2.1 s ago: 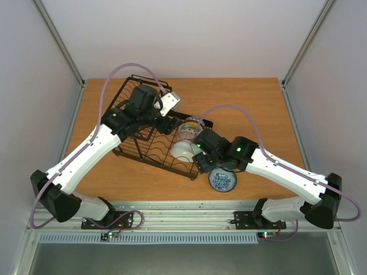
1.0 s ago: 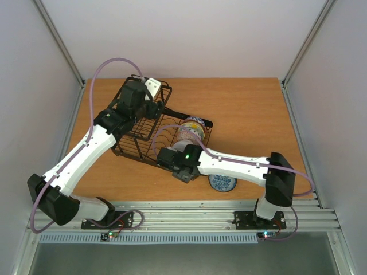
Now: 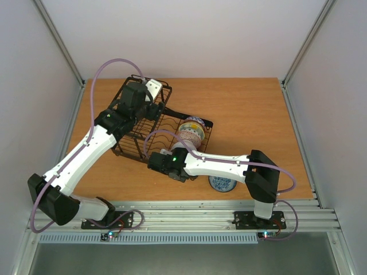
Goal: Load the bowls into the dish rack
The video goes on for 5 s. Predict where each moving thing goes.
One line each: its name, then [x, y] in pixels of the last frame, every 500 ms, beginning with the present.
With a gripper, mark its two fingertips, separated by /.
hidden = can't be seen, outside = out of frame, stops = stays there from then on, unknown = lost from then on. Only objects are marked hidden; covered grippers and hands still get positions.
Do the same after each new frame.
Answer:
blue and white floral bowl: [222, 179] [222, 179] [222, 179] [222, 179] [222, 179] [222, 179] [221, 178] [220, 171] [212, 151] [207, 145] [202, 143]
left gripper: [164, 105]/[157, 119] [164, 105]/[157, 119] [164, 105]/[157, 119] [165, 106]/[158, 120] [170, 112]/[163, 124] [179, 120]/[171, 132] [181, 122]/[173, 133] [192, 132]/[182, 142] [201, 147]/[191, 156] [200, 142]/[192, 151] [198, 135]/[193, 141]
right gripper: [180, 162]/[182, 156] [180, 163]/[183, 156] [179, 165]/[183, 157] [188, 169]/[192, 158] [205, 175]/[208, 164] [227, 183]/[228, 173] [224, 180]/[229, 177] [225, 172]/[229, 170] [220, 154]/[223, 151] [216, 149]/[218, 146] [213, 147]/[217, 148]

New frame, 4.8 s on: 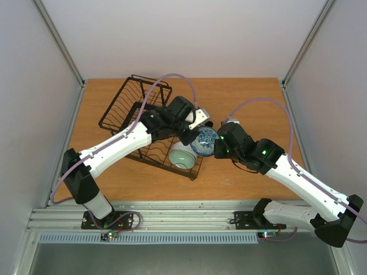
blue and white floral bowl: [205, 142] [197, 145] [195, 148] [195, 147] [194, 143] [195, 141] [194, 139] [192, 136] hidden hidden hidden
left gripper: [200, 133]/[194, 141] [194, 137]/[190, 141] [194, 139]/[190, 142] [194, 138]/[190, 142] [192, 135]/[189, 139] [193, 134]/[189, 138] [188, 129]/[182, 136] [179, 121]/[171, 133] [176, 121]/[168, 133] [172, 120]/[164, 132] [171, 119]/[163, 131]
right gripper: [214, 147]/[217, 144] [209, 146]/[216, 157] [203, 148]/[212, 163] [197, 150]/[207, 164] [195, 149]/[205, 162] [196, 147]/[206, 160] [194, 144]/[202, 153] [191, 142]/[196, 146] [186, 145]/[192, 148] [183, 147]/[189, 150] [181, 147]/[188, 150]

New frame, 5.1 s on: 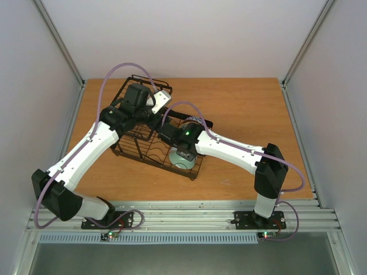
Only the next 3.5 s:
left gripper: [171, 119]/[163, 131] [171, 119]/[163, 131] [171, 118]/[163, 130] [171, 119]/[162, 131] [171, 120]/[163, 132] [170, 119]/[162, 131] [173, 119]/[163, 132] [157, 108]/[150, 121]
right gripper: [181, 147]/[188, 150] [181, 147]/[188, 150] [180, 147]/[188, 150] [179, 147]/[188, 151] [178, 148]/[189, 154] [179, 152]/[190, 159] [194, 155]/[202, 163] [220, 145]/[222, 159]

